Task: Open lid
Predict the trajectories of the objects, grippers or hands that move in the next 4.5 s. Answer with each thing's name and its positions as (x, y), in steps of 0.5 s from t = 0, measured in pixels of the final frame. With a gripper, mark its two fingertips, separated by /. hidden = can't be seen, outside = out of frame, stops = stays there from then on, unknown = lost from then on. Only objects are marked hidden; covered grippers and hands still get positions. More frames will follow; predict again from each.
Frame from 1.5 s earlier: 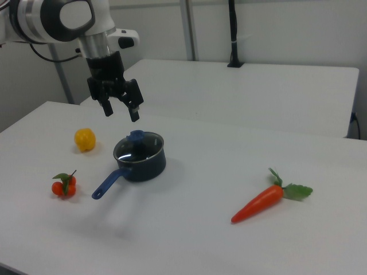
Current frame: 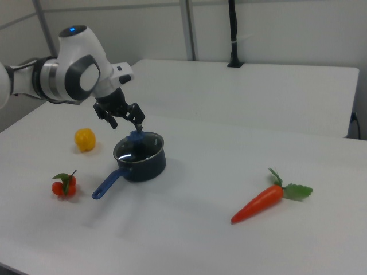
glass lid with blue knob: (138, 146) (138, 146) (138, 146) (138, 146) (141, 144) (147, 140) (155, 148) (169, 180) (173, 190) (175, 197)
gripper: (140, 130)/(117, 128) (142, 137)/(120, 134) (145, 140)/(124, 137) (144, 140)/(128, 138) (143, 139)/(129, 137) (144, 128)/(130, 126) (161, 141)/(146, 137) (175, 173)/(161, 168) (179, 189)/(165, 184) (181, 190)/(163, 184)

